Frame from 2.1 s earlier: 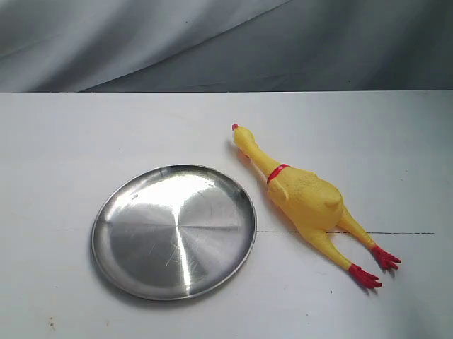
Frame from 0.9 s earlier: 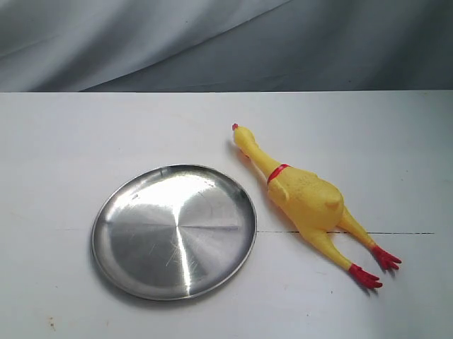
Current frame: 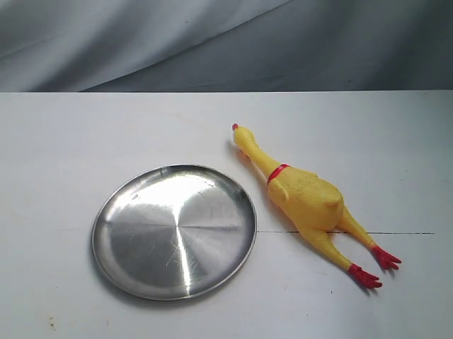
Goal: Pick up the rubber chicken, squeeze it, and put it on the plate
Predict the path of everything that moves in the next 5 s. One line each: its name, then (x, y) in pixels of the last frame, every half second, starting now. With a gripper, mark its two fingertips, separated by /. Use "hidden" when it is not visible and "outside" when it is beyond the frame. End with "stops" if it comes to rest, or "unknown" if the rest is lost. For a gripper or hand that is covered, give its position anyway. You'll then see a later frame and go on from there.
robot's left gripper: outside outside outside outside outside outside outside outside/(0, 146) outside/(3, 144) stops
robot's right gripper: outside (430, 123)/(430, 123) (427, 122)/(427, 122) (432, 125)/(432, 125) (399, 176)/(399, 176) (392, 229)/(392, 229) (357, 252)/(382, 240) (332, 247)/(359, 234) (309, 259)/(334, 246) (308, 268)/(333, 254) (306, 258)/(332, 245)

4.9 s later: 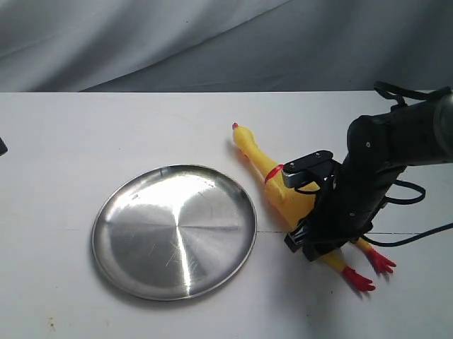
yellow rubber chicken: (305, 203) (303, 201) (301, 200) (299, 165) (275, 111) (222, 121) (214, 130) (211, 137) (203, 137) (198, 134) (196, 135)
robot's left gripper: outside/(3, 142) outside/(3, 142) outside/(3, 142) outside/(4, 141) (9, 137)/(20, 109) (6, 122)/(12, 76) (70, 160)/(79, 102) (132, 128)/(145, 73) (149, 122)/(160, 67) (169, 115)/(182, 58) (182, 122)/(200, 65)
robot's right gripper: (307, 258)/(333, 244) (305, 258)/(329, 246) (307, 256)/(316, 251) (312, 212)/(317, 210) (273, 154)/(278, 153) (217, 185)/(221, 183) (215, 182)/(219, 180) (210, 184)/(214, 183) (193, 188)/(197, 186) (190, 187)/(193, 186) (189, 191)/(192, 189)

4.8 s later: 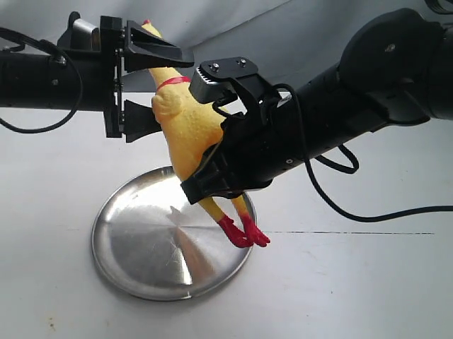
yellow rubber chicken: (195, 132) (197, 139) (197, 142) (197, 144) (196, 144) (191, 140) (183, 128) (178, 134) stops
robot's left gripper: (184, 120)/(197, 62) (186, 130)/(201, 87) (187, 128)/(198, 96) (185, 134)/(196, 108) (184, 137)/(198, 104) (182, 136)/(202, 81) (177, 138)/(200, 83) (179, 135)/(197, 89) (174, 143)/(195, 100) (175, 141)/(195, 98) (174, 142)/(199, 92)
robot's right gripper: (189, 192)/(192, 190) (189, 192)/(192, 190) (189, 194)/(192, 192) (189, 197)/(192, 196) (189, 198)/(192, 196) (190, 197)/(192, 195) (186, 182)/(188, 180) (184, 192)/(186, 189) (180, 190)/(182, 187) (181, 184)/(183, 181) (182, 184)/(184, 182)

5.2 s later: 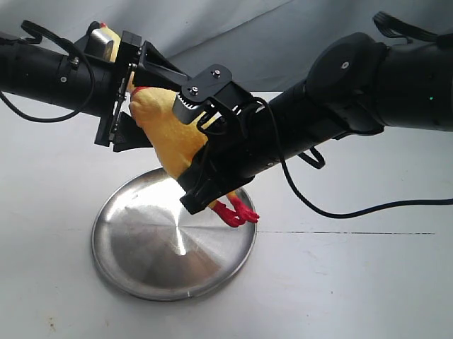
yellow rubber chicken: (177, 132) (176, 126) (176, 130) (176, 130) (175, 124) (174, 123) (174, 126) (174, 122) (173, 123) (177, 121) (210, 111)
robot's left gripper: (174, 142)/(199, 92) (179, 130)/(190, 110) (178, 135)/(200, 81) (178, 136)/(202, 76) (180, 127)/(191, 100) (178, 126)/(190, 97) (175, 137)/(199, 72) (175, 137)/(198, 72) (177, 126)/(187, 104) (170, 146)/(196, 88) (172, 143)/(197, 80)
robot's right gripper: (182, 184)/(184, 182) (182, 184)/(184, 181) (182, 184)/(184, 182) (183, 186)/(185, 184) (182, 183)/(184, 180) (181, 181)/(183, 179) (182, 184)/(184, 182) (184, 176)/(186, 174) (183, 173)/(185, 172) (183, 175)/(185, 173) (236, 147)/(238, 146)

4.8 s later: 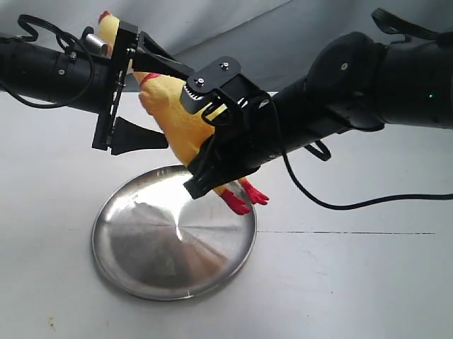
yellow rubber chicken: (184, 118) (249, 100) (173, 155) (204, 173) (198, 191) (192, 210) (191, 211) stops
robot's left gripper: (172, 143)/(197, 79) (138, 94)/(144, 78) (59, 95)/(68, 87) (24, 101)/(24, 101) (21, 110)/(21, 110) (19, 107)/(20, 107) (19, 107)/(20, 107) (18, 105)/(18, 105) (10, 90)/(10, 90) outside outside
robot's right gripper: (195, 170)/(197, 168) (244, 146)/(246, 145) (195, 202)/(197, 200) (209, 210)/(212, 208) (201, 236)/(203, 234) (200, 250)/(202, 249) (178, 268)/(217, 238) (222, 213)/(234, 203) (265, 175)/(265, 175) (364, 52)/(364, 52) outside

